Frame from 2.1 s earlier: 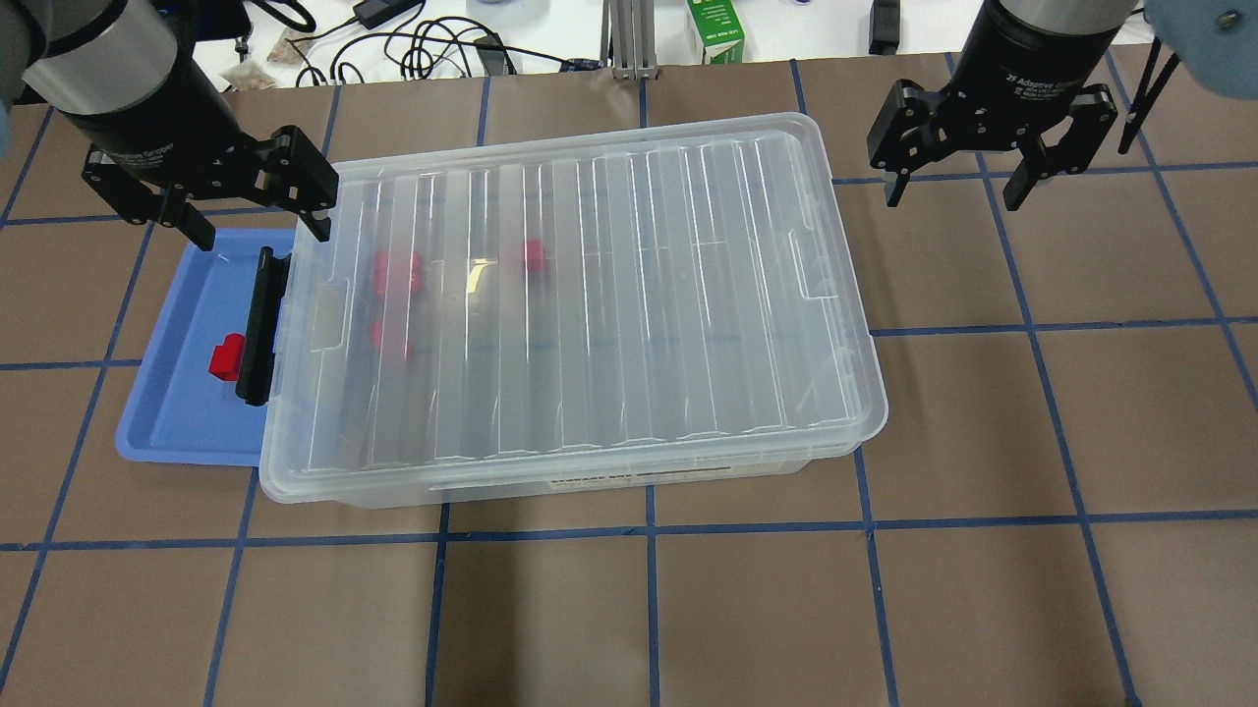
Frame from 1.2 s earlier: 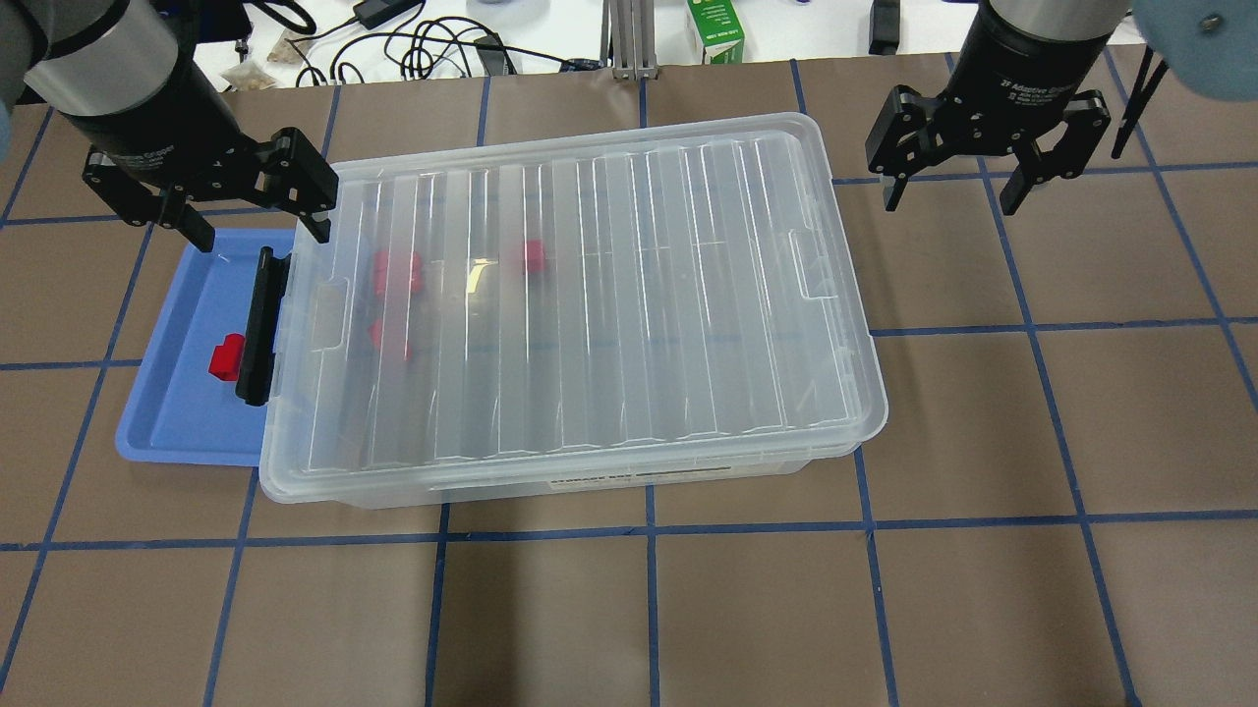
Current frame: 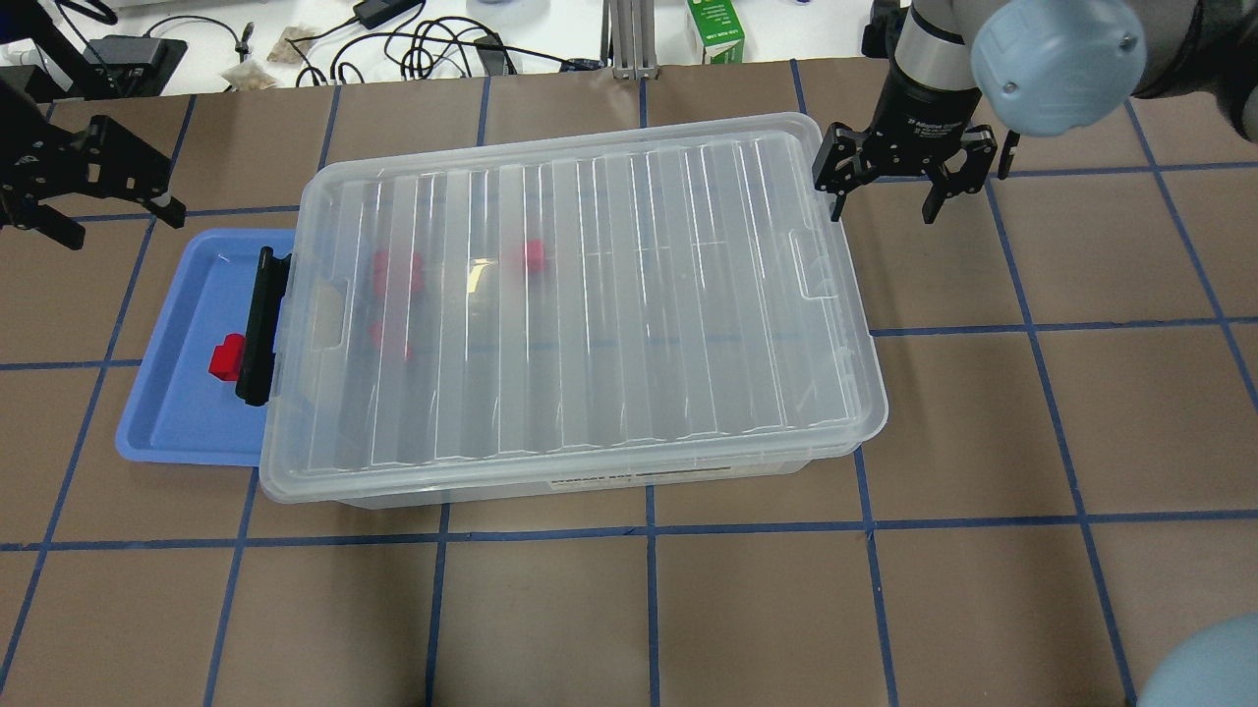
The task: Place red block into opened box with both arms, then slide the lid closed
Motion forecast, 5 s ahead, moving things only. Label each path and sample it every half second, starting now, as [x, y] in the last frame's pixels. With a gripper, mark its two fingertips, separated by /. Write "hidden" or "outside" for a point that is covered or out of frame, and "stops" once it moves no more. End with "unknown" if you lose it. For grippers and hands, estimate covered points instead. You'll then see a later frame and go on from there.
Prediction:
red block: [228, 357] [228, 357] [228, 357] [228, 357] [228, 357] [228, 358] [228, 359] [228, 358] [226, 351] [166, 291] [140, 224]
clear plastic lid: [570, 297] [570, 297] [570, 297] [577, 295] [587, 294] [601, 292] [645, 290] [678, 288] [715, 284] [740, 283] [749, 283]
robot's left gripper: [86, 239]/[180, 219] [44, 271]/[117, 262] [93, 324]/[156, 316] [160, 364]/[221, 352] [198, 357]/[258, 347] [208, 361]/[266, 353] [213, 364]/[269, 356] [213, 362]/[268, 355] [229, 357]/[252, 354] [162, 295]/[186, 291] [124, 223]/[153, 216]
robot's right gripper: [838, 215]/[923, 217] [831, 224]/[914, 226] [829, 230]/[910, 233] [832, 232]/[913, 234] [839, 229]/[921, 229] [865, 222]/[945, 220] [897, 218]/[978, 215] [932, 214]/[1012, 211] [969, 210]/[1050, 206] [1001, 212]/[1082, 205] [1009, 213]/[1091, 204]

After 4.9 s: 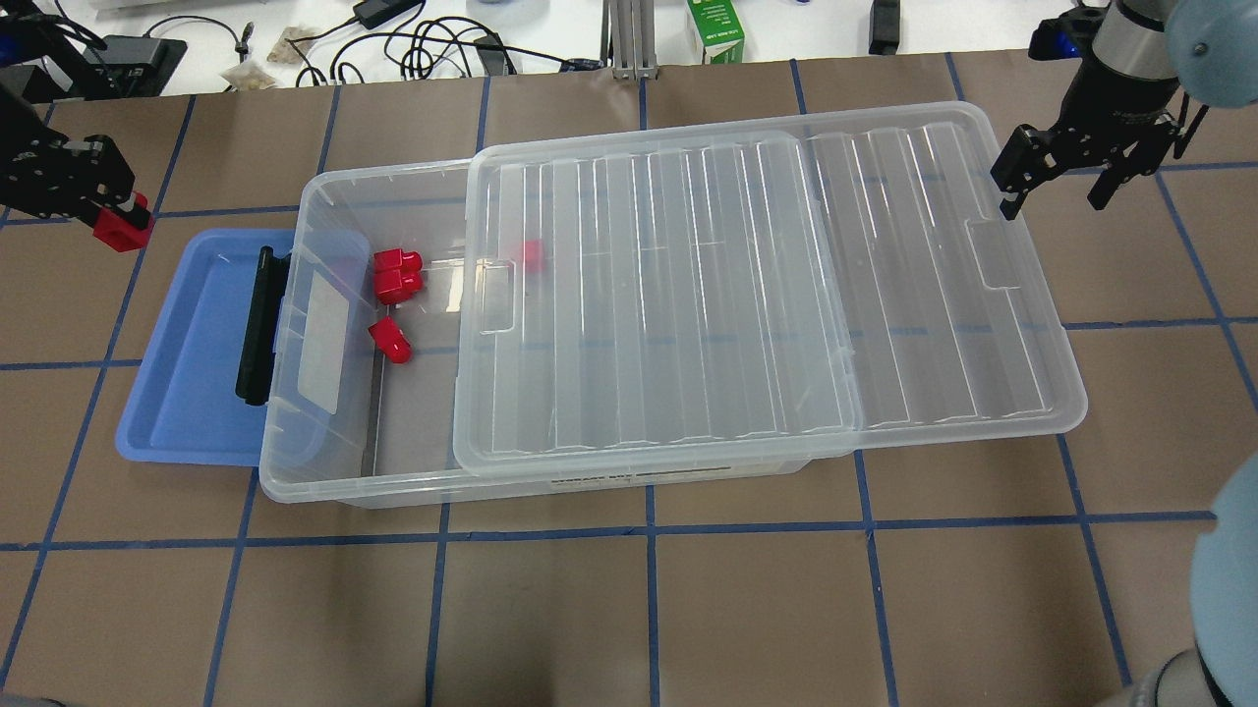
red block: [122, 224] [258, 231] [373, 281] [389, 311] [404, 340] [417, 364] [427, 375] [444, 384] stops
robot's left gripper: [118, 228]/[146, 222] [261, 230]/[290, 223] [365, 285]/[392, 279] [396, 329]/[423, 325] [406, 347]/[432, 343] [412, 366]/[438, 362] [408, 371]/[444, 364] [336, 286]/[411, 274] [278, 231]/[370, 220] [250, 223]/[350, 216] [233, 219]/[335, 213]
robot's right gripper: [1009, 213]/[1090, 204] [1011, 214]/[1093, 204] [1013, 215]/[1095, 205] [1016, 213]/[1099, 202] [1025, 190]/[1114, 179] [1040, 189]/[1133, 179] [1065, 198]/[1157, 191] [1081, 215]/[1168, 210] [1058, 244]/[1140, 242] [1044, 264]/[1124, 263] [1016, 261]/[1097, 261]

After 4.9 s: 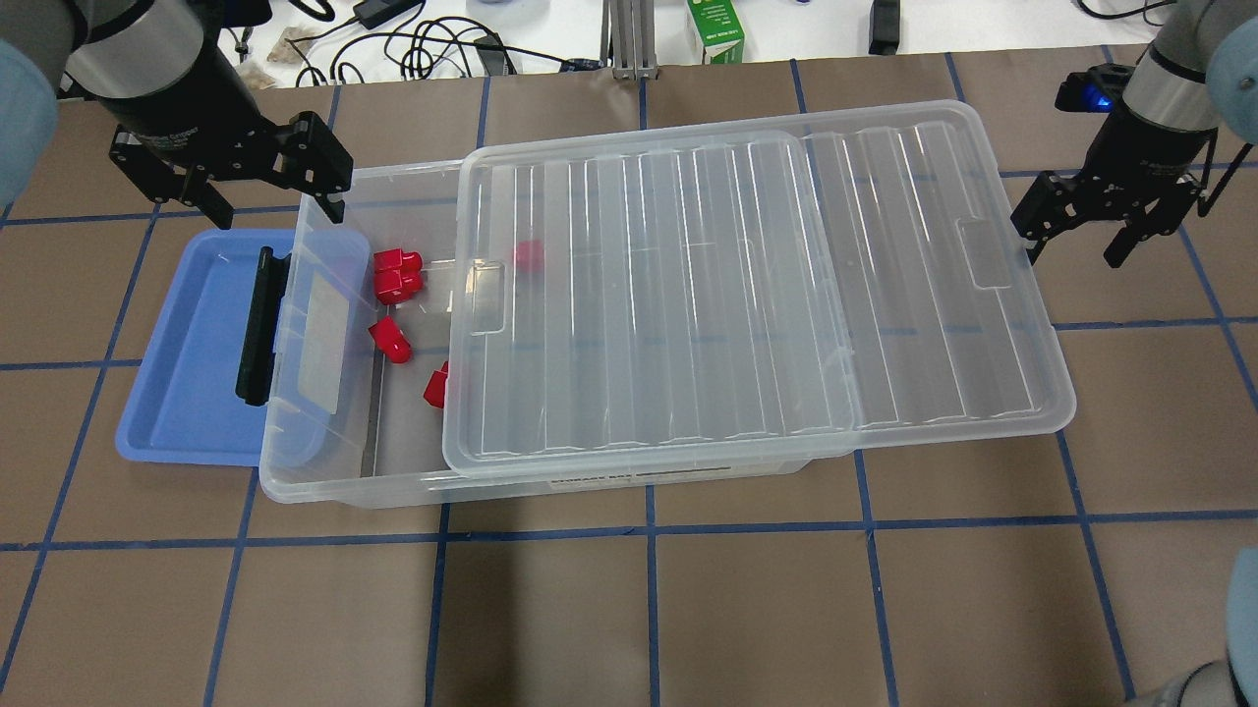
clear plastic lid: [739, 283] [679, 287] [619, 292] [596, 295] stops
robot's right gripper: [1022, 262]/[1103, 261] [952, 256]/[1034, 261] [901, 260]/[983, 267] [879, 264]/[962, 271] [873, 264]/[956, 270] [874, 258]/[957, 264] [897, 210]/[989, 216] [874, 206]/[976, 215] [856, 214]/[957, 223] stops

